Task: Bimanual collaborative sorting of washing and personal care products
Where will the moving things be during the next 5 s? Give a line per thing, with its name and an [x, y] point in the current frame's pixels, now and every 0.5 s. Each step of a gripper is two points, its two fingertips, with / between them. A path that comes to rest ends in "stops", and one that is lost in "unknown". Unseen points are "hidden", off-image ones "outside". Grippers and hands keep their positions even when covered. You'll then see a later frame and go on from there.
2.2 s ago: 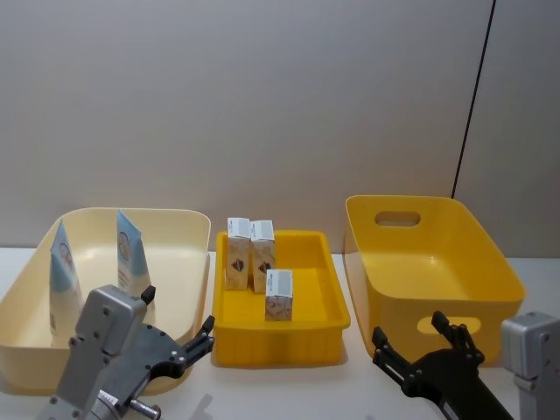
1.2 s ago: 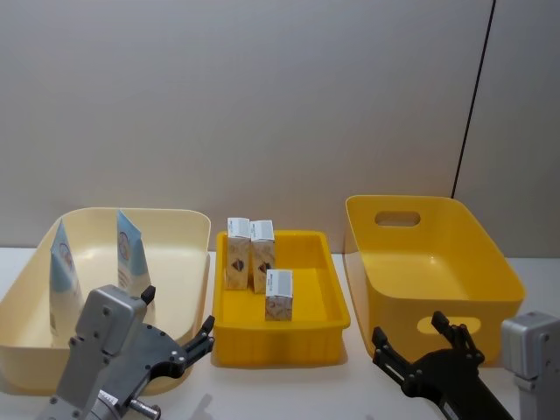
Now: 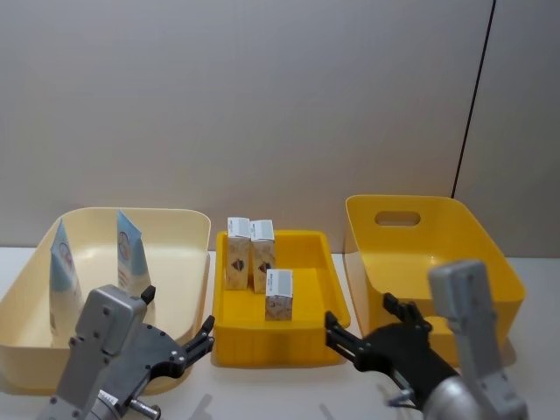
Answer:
small patterned carton with white top: [279, 305] [279, 305] [279, 305] [279, 305] [279, 305] [279, 305] [278, 304] [277, 303] [276, 300] [281, 270] [322, 240]
robot's right gripper: [327, 316]/[384, 296] [294, 292]/[351, 277] [271, 281]/[327, 268] [259, 282]/[315, 270] [253, 288]/[307, 277] [249, 294]/[302, 283] [254, 292]/[297, 284] [263, 290]/[287, 285] [262, 287]/[286, 282] [256, 243]/[281, 238] [290, 171]/[316, 167]

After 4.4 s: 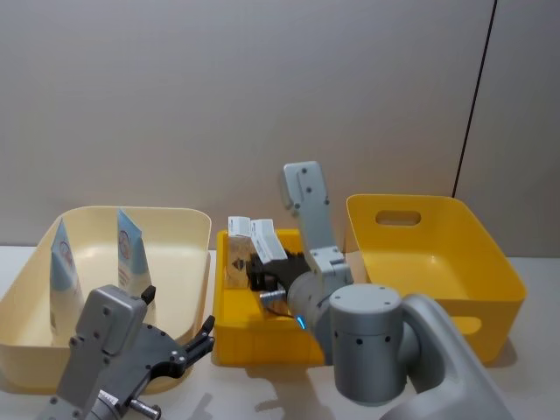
small patterned carton with white top: [273, 276] [314, 246] [355, 215] [396, 185] [385, 216] [385, 232] [393, 259] [402, 289] [408, 307] stops
robot's left gripper: [152, 286]/[209, 316] [152, 286]/[209, 316] [152, 286]/[209, 316] [152, 286]/[209, 316] [152, 286]/[209, 316] [152, 286]/[209, 316] [152, 286]/[209, 316] [152, 286]/[209, 316] [129, 270]/[187, 298] [96, 252]/[157, 278] [43, 248]/[111, 274]
robot's right gripper: [257, 256]/[281, 251] [280, 183]/[305, 179] [351, 142]/[376, 138] [382, 168]/[407, 164] [371, 200]/[394, 197] [375, 208]/[398, 206] [365, 212]/[410, 209] stops

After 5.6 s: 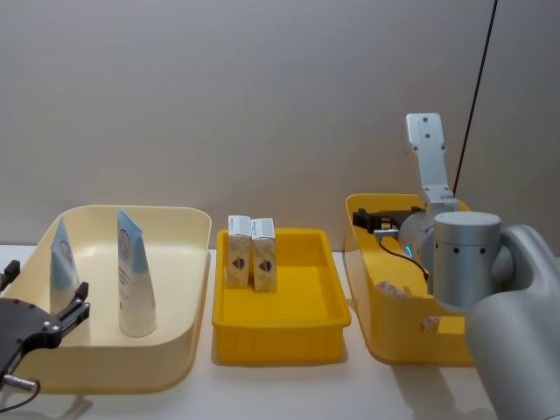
blue and white tube: [67, 289] [67, 289] [67, 289] [68, 289] [69, 287] [73, 283] [78, 283] [80, 283] [69, 286] [52, 291] [32, 271]
robot's left gripper: [15, 263]/[82, 285] [12, 269]/[75, 288] [30, 262]/[88, 281] [43, 256]/[99, 275] [56, 253]/[109, 273] [66, 254]/[106, 269] [77, 258]/[95, 265] [79, 259]/[94, 265] [73, 266]/[87, 272] [40, 277]/[55, 282] [22, 247]/[38, 252]

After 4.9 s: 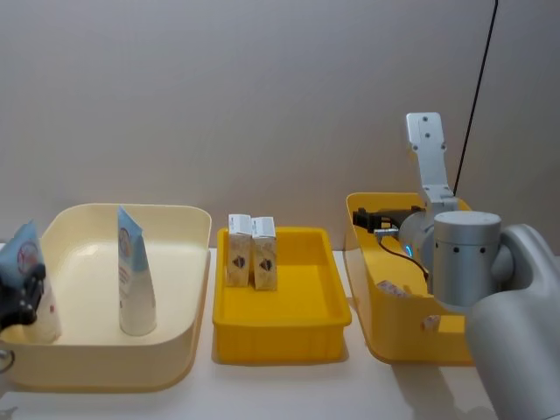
blue and white tube: [31, 283] [39, 221] [55, 176] [68, 132] [61, 139] [53, 146] [50, 151] [65, 147] [80, 144] [92, 146] [100, 154]
robot's left gripper: [22, 259]/[38, 264] [36, 202]/[51, 209] [51, 157]/[66, 165] [68, 109]/[82, 120] [59, 104]/[73, 114] [52, 117]/[65, 125] [40, 137]/[52, 144] [38, 138]/[50, 145] [73, 119]/[85, 128] [100, 126]/[111, 136] [105, 134]/[116, 144]
robot's right gripper: [363, 213]/[414, 209] [363, 213]/[414, 209] [363, 213]/[414, 209] [350, 206]/[400, 197] [317, 190]/[366, 172] [282, 183]/[328, 154] [253, 199]/[295, 163] [228, 221]/[261, 177] [206, 230]/[234, 181] [196, 229]/[221, 177] [200, 231]/[223, 177]

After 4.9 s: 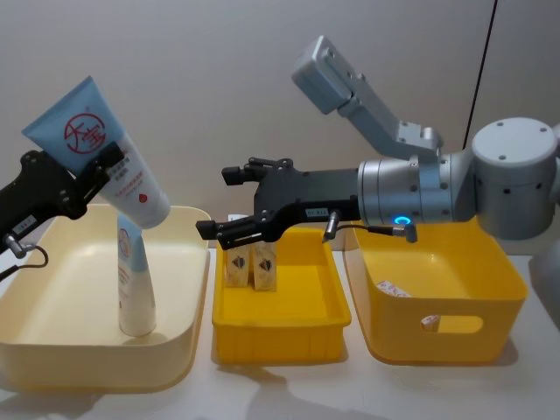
blue and white tube: [100, 153] [101, 158] [102, 166] [101, 164] [101, 163] [100, 161] [94, 157] [92, 152] [95, 146] stops
robot's left gripper: [105, 133]/[116, 143] [107, 138]/[118, 149] [109, 146]/[120, 156] [109, 146]/[119, 156] [110, 145]/[120, 154] [106, 142]/[116, 151] [102, 138]/[112, 148] [96, 132]/[107, 141] [100, 123]/[110, 133] stops
robot's right gripper: [201, 229]/[225, 176] [191, 231]/[213, 176] [186, 212]/[210, 157] [175, 218]/[196, 163] [180, 204]/[202, 150] [165, 207]/[186, 154] [151, 212]/[172, 161] [130, 217]/[151, 166] [111, 219]/[134, 168] [105, 211]/[121, 175] [103, 208]/[117, 177]

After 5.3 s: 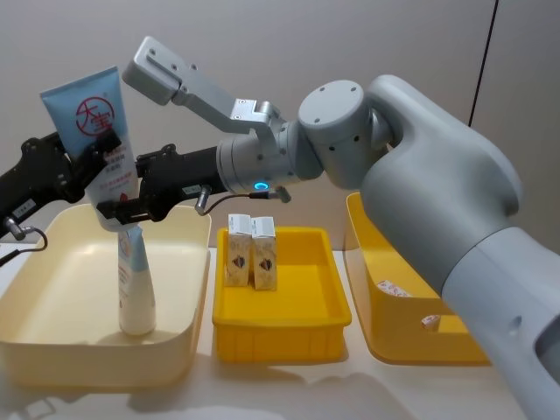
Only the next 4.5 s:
blue and white tube: [98, 145] [98, 145] [99, 146] [126, 138] [170, 122] [214, 107] [279, 110] [344, 116] [387, 193] [422, 254]
robot's left gripper: [102, 120]/[113, 129] [102, 119]/[113, 129] [101, 117]/[116, 130] [93, 109]/[126, 138] stops
robot's right gripper: [103, 208]/[117, 177] [102, 208]/[116, 177] [102, 208]/[116, 177] [106, 206]/[120, 175] [153, 187]/[167, 157] [221, 162]/[238, 134] [288, 157]/[306, 132] [353, 165]/[372, 143] [404, 185]/[427, 162] [415, 198]/[450, 165]

